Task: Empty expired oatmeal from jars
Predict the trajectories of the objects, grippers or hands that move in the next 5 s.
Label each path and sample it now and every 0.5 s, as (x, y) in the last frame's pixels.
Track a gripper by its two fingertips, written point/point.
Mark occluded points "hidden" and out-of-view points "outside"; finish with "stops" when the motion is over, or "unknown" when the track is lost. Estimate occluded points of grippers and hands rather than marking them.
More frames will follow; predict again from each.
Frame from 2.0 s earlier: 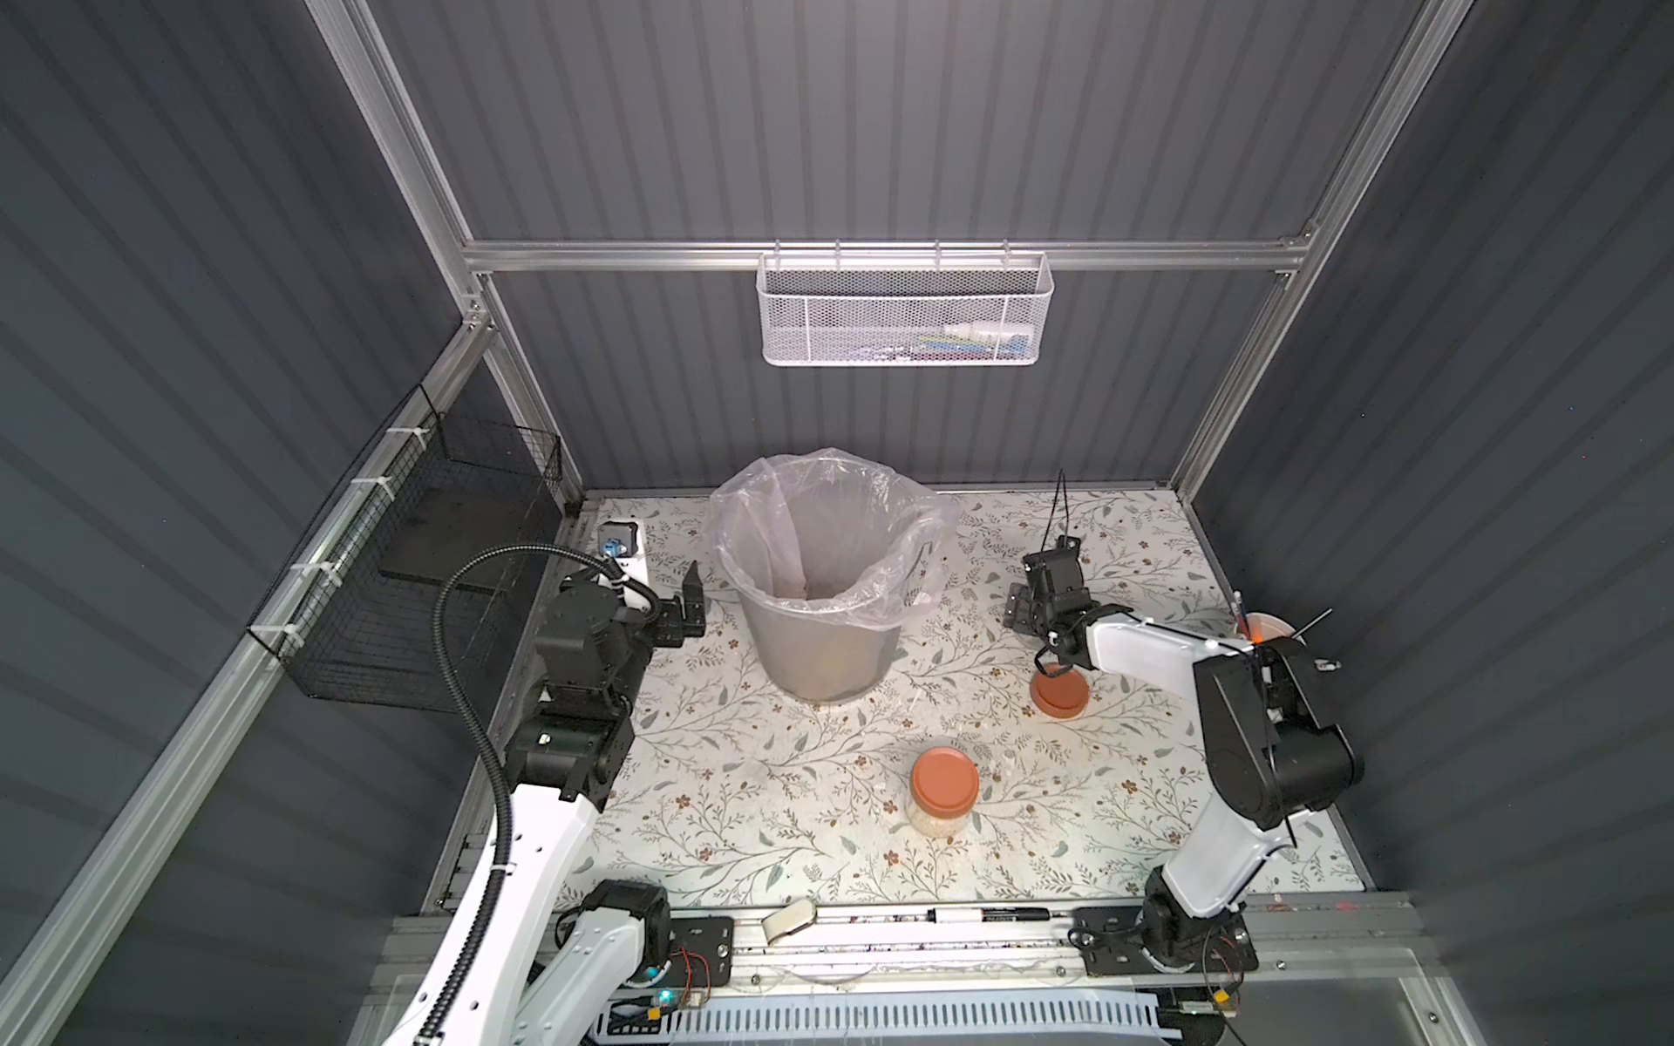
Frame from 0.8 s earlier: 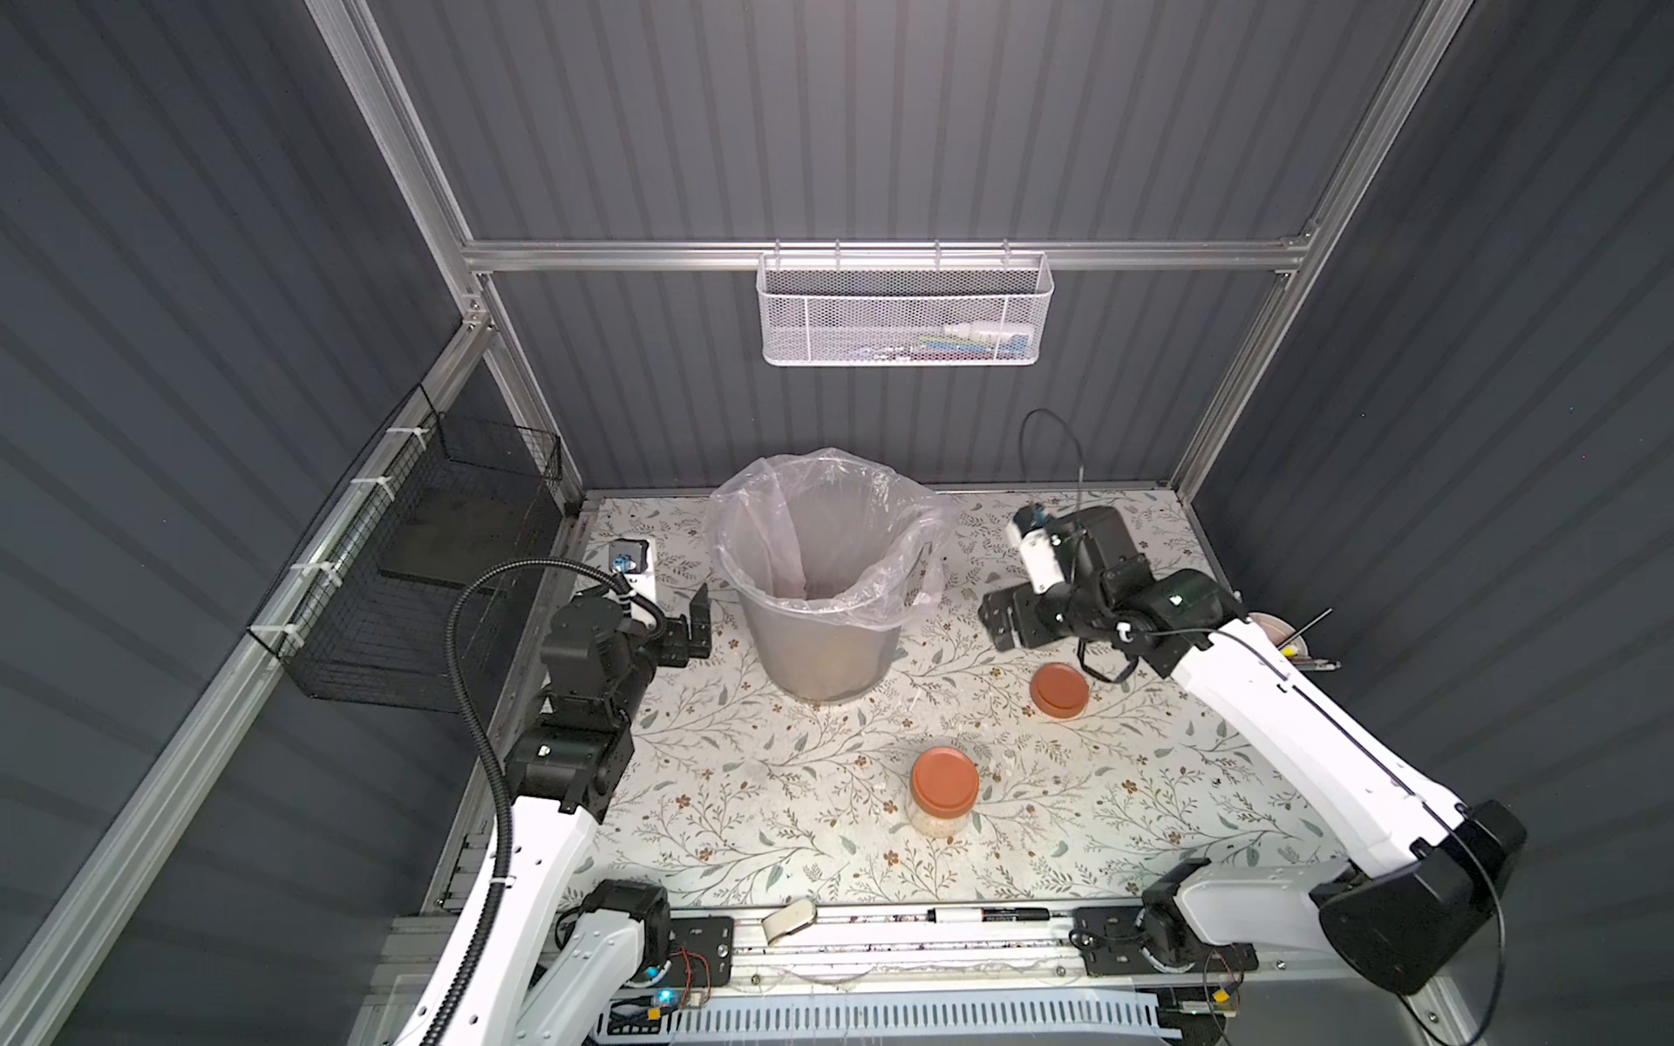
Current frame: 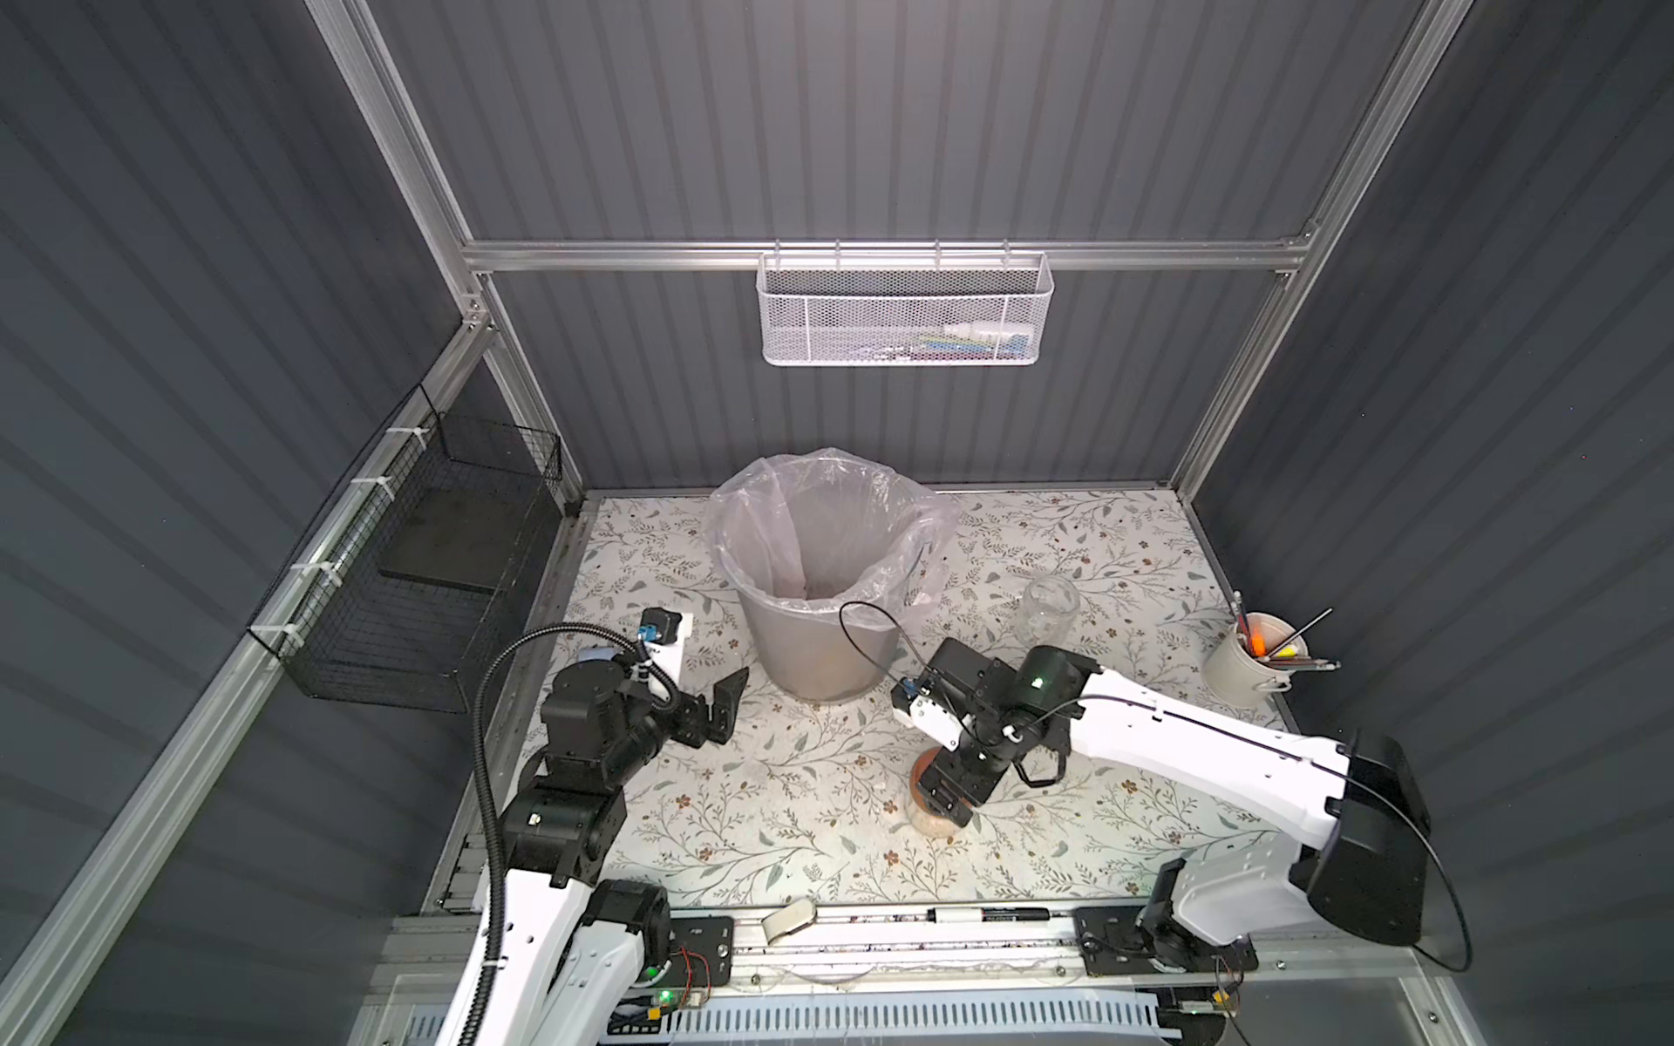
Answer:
clear oatmeal jar: (942, 792) (943, 792) (948, 765) (957, 683) (935, 584) (897, 586) (881, 607) (874, 607) (874, 604) (876, 594) (886, 574)
orange jar lid: (944, 779) (945, 779) (953, 750) (973, 662) (961, 556) (929, 554) (910, 577) (900, 575) (902, 573) (905, 560) (918, 545)
left gripper: (748, 667)/(722, 683) (758, 675)/(727, 685) (764, 677)/(728, 675) (779, 685)/(730, 646) (824, 670)/(796, 616) (884, 667)/(861, 607) (904, 666)/(878, 603) (910, 662)/(884, 601) (916, 656)/(887, 599) (916, 646)/(887, 588) (911, 625)/(879, 567)
right gripper: (949, 824)/(921, 774) (943, 832)/(915, 788) (946, 798)/(926, 753) (952, 706)/(949, 659) (923, 598)/(942, 549) (889, 599)/(916, 547) (873, 619)/(897, 567) (863, 617)/(889, 565) (866, 615)/(892, 562) (866, 601)/(892, 552) (877, 578)/(903, 535)

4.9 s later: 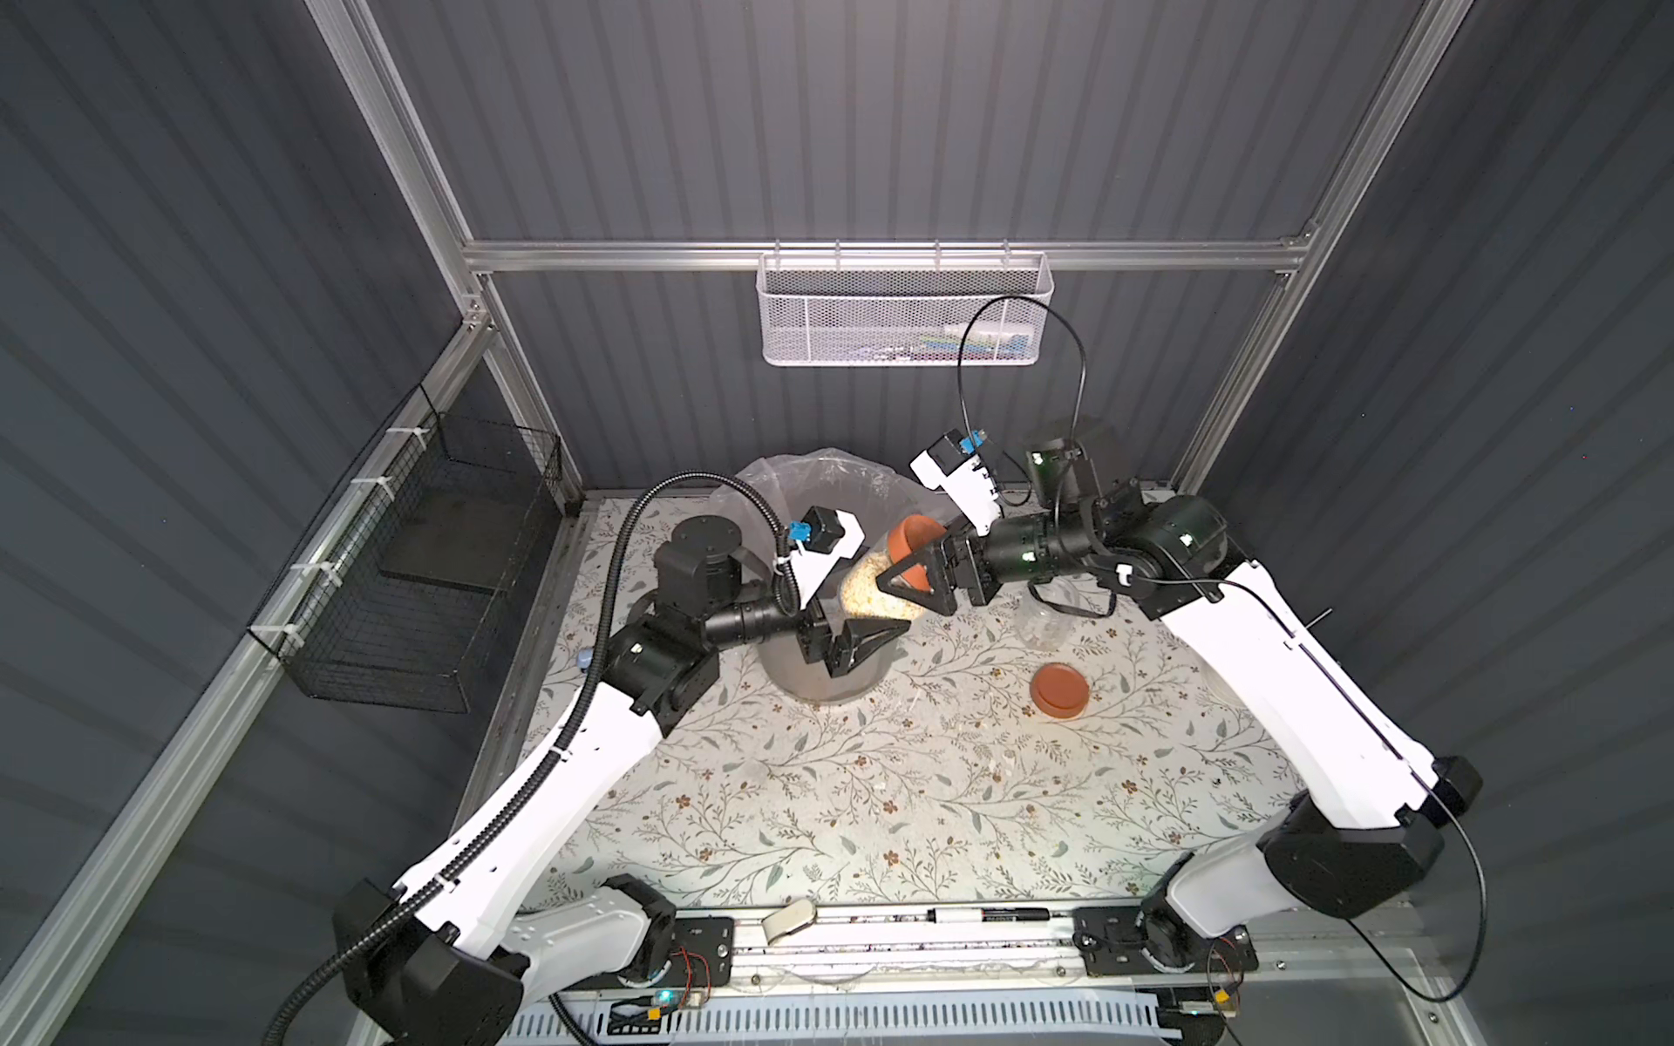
clear oatmeal jar: (887, 575) (884, 565) (879, 567) (877, 564) (867, 560) (854, 553) (848, 545) (843, 537) stops
orange jar lid: (918, 547) (921, 533) (913, 533) (910, 532) (894, 526) (885, 523) (882, 518) stops
left gripper: (910, 625)/(879, 567) (916, 622)/(882, 562) (916, 617)/(882, 560) (910, 616)/(877, 556) (899, 610)/(867, 550) (884, 600)/(852, 542) (875, 594)/(846, 534) (867, 582)/(838, 527) stops
right gripper: (876, 581)/(902, 536) (879, 562)/(905, 528) (874, 560)/(900, 526) (868, 553)/(895, 520) (855, 536)/(885, 507) (864, 524)/(886, 502) (859, 514)/(884, 498) stops

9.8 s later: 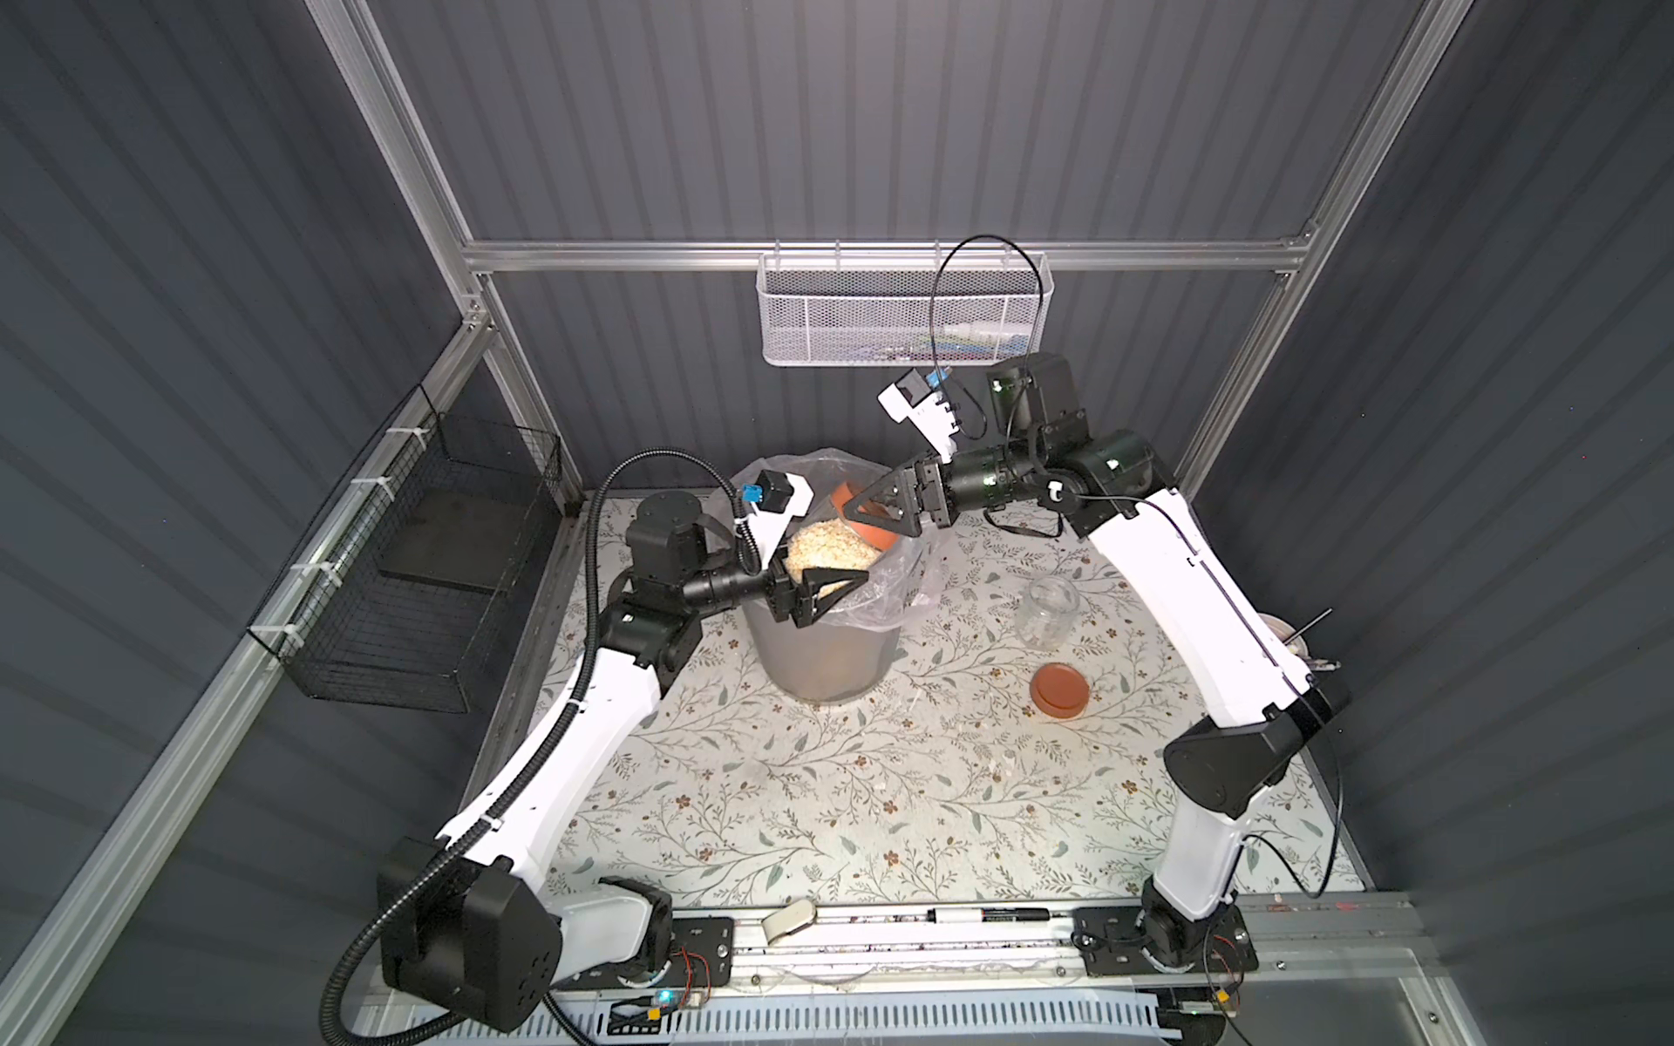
orange jar lid: (866, 515) (862, 518) (858, 520) (869, 533) (885, 537) (916, 526) (959, 549) (986, 570) hidden hidden (997, 702)
left gripper: (868, 573)/(840, 520) (867, 575)/(837, 523) (866, 578)/(834, 526) (873, 594)/(845, 536) (878, 605)/(854, 541) (873, 607)/(853, 537) (870, 594)/(847, 526) (856, 555)/(824, 500) (841, 554)/(830, 509) (825, 587)/(848, 551) (807, 597)/(842, 571)
right gripper: (842, 513)/(874, 492) (837, 516)/(868, 493) (832, 520)/(863, 494) (848, 542)/(872, 501) (875, 565)/(880, 499) (910, 562)/(906, 487) (944, 574)/(960, 520) (966, 622)/(995, 594) (966, 682)/(976, 657) (963, 706)/(957, 671) (963, 714)/(955, 675)

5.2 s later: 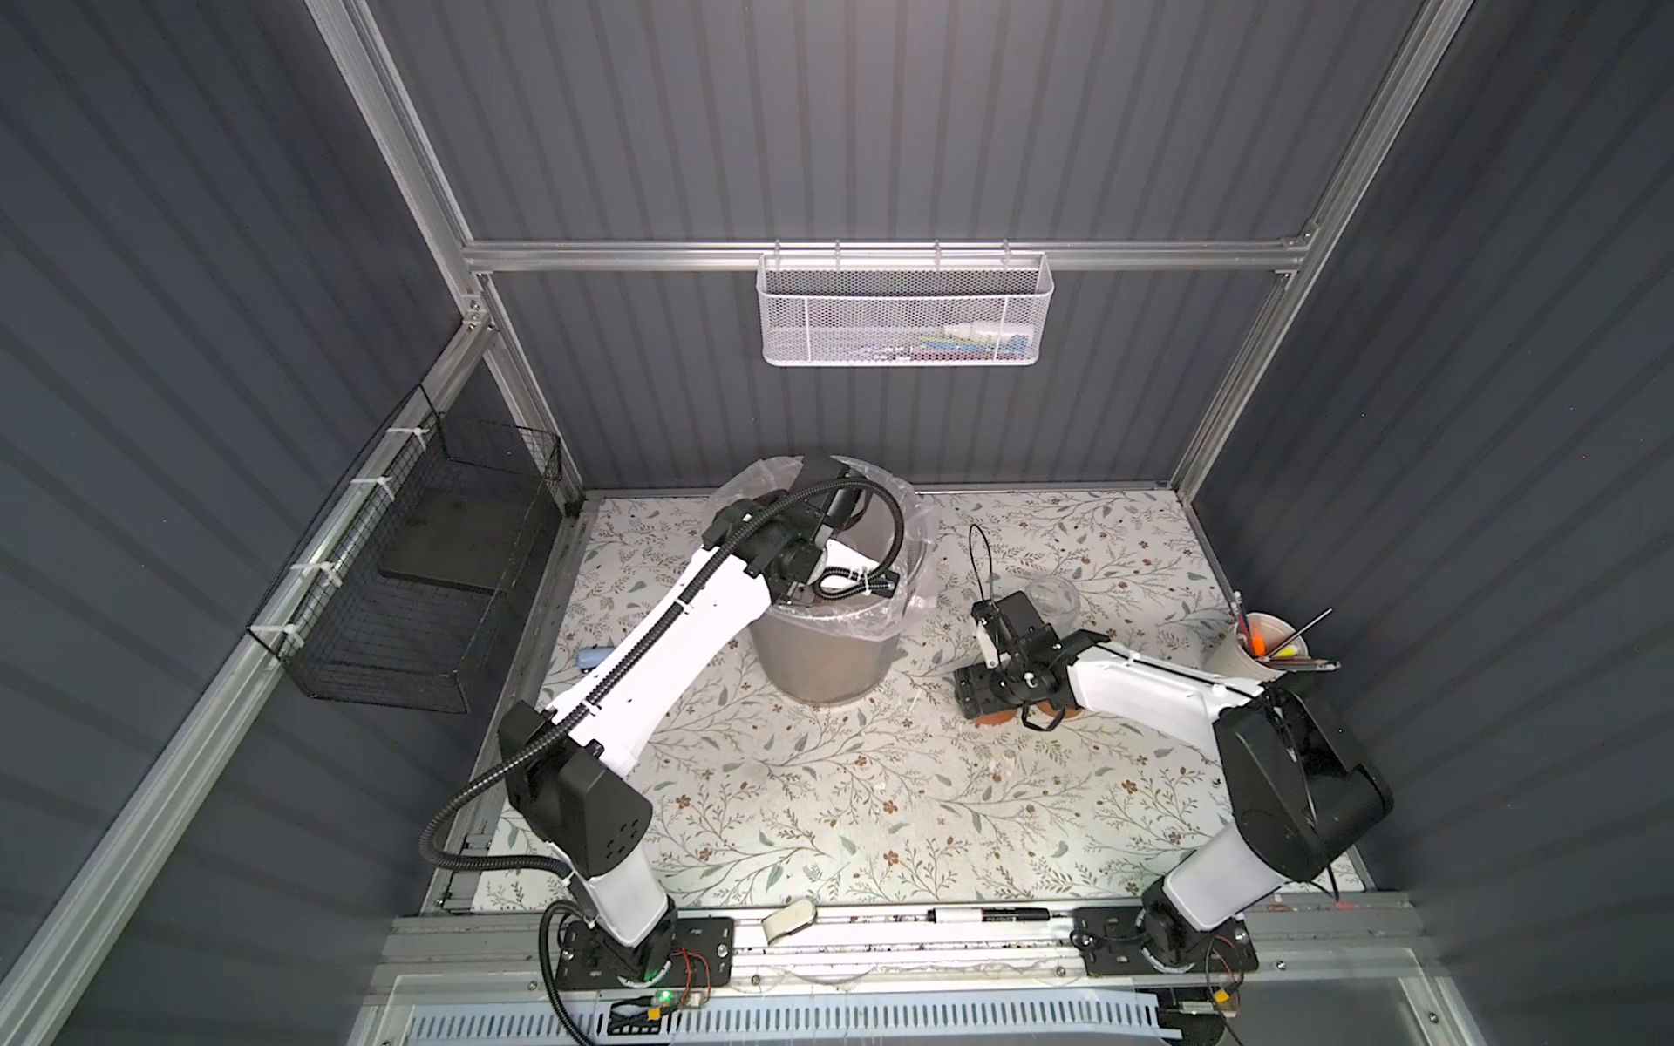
orange jar lid: (997, 703) (1023, 753) stops
grey bin with plastic liner: (824, 581) (827, 581) (827, 583) (830, 587) (831, 592) (832, 594) (832, 597) (837, 604) stops
left gripper: (806, 601)/(842, 575) (800, 601)/(842, 581) (798, 594)/(840, 573) (798, 609)/(840, 588) (798, 607)/(840, 586) (794, 615)/(836, 594) (800, 616)/(842, 595) (800, 629)/(842, 608) (792, 613)/(834, 592) (794, 607)/(836, 586) (797, 630)/(839, 609)
right gripper: (963, 714)/(955, 675) (968, 714)/(960, 672) (965, 683)/(960, 643) (963, 681)/(958, 642) (967, 676)/(961, 637) stops

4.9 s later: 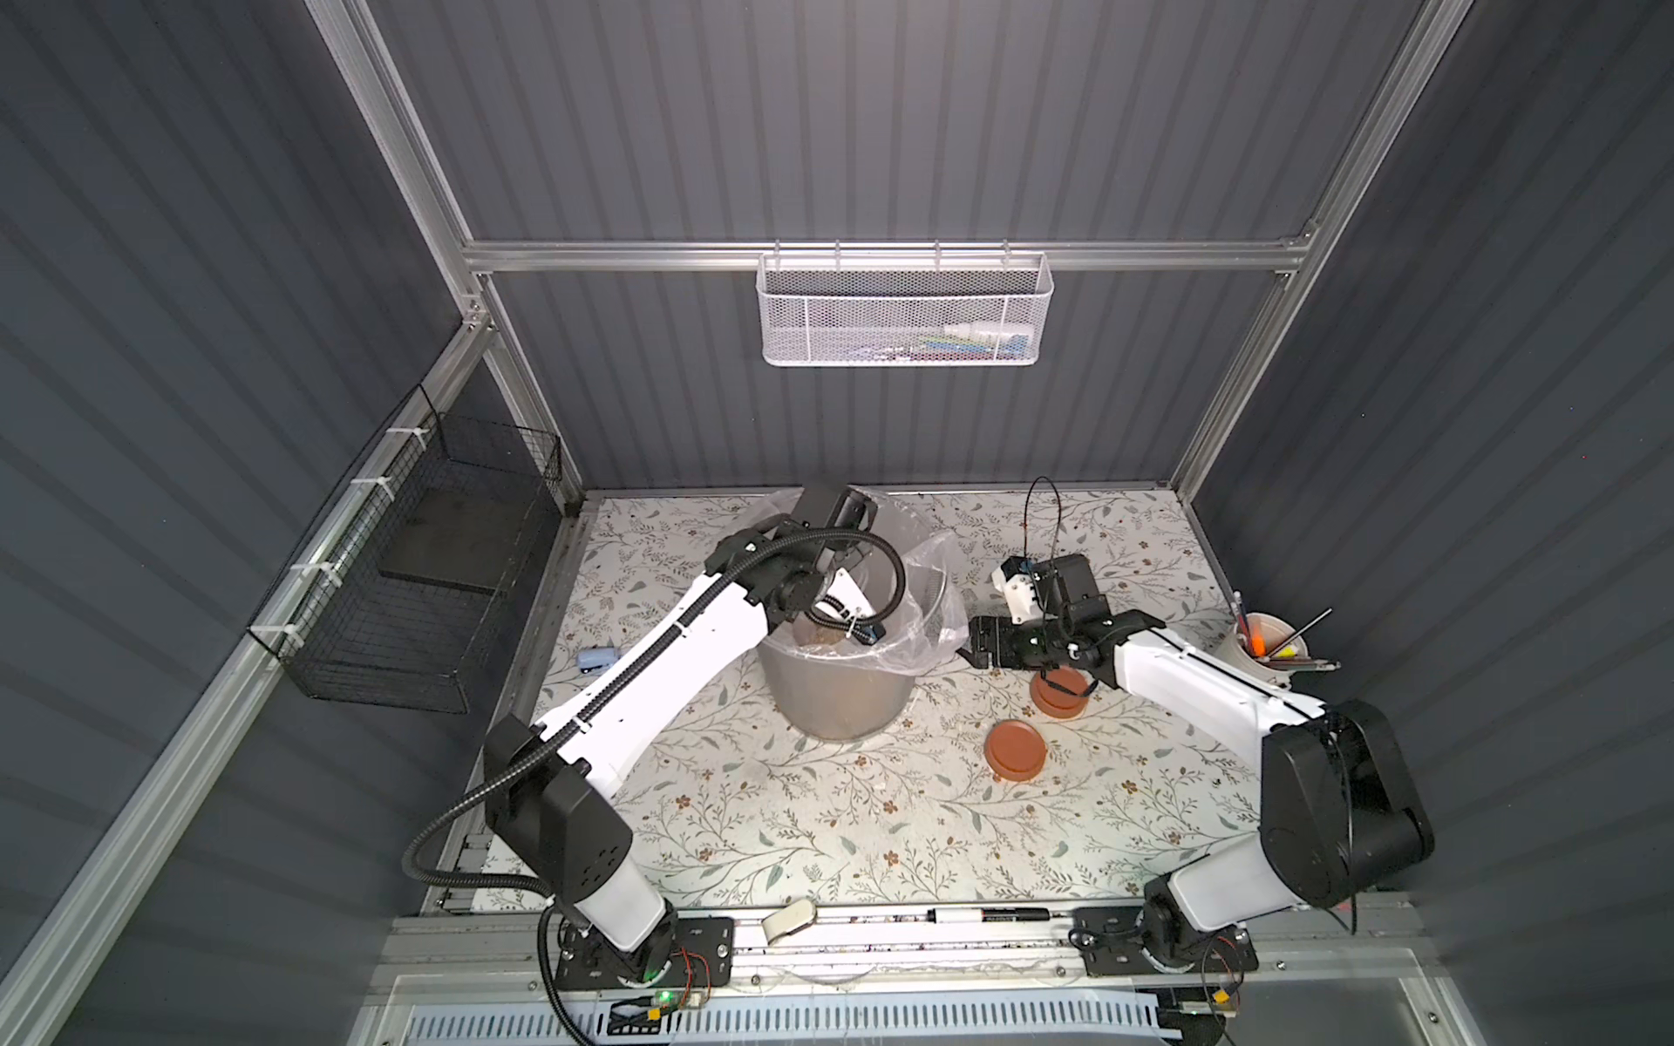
clear oatmeal jar: hidden hidden hidden hidden hidden hidden (817, 502) (795, 509) (805, 558) (837, 617) hidden
left gripper: (798, 635)/(840, 615) (796, 616)/(838, 595) (794, 603)/(836, 581) (792, 599)/(834, 575) (804, 580)/(825, 544) (815, 561)/(816, 512) (825, 547)/(802, 488) (813, 544)/(773, 494) (810, 588)/(801, 546) (824, 642)/(853, 606) (819, 644)/(853, 617)

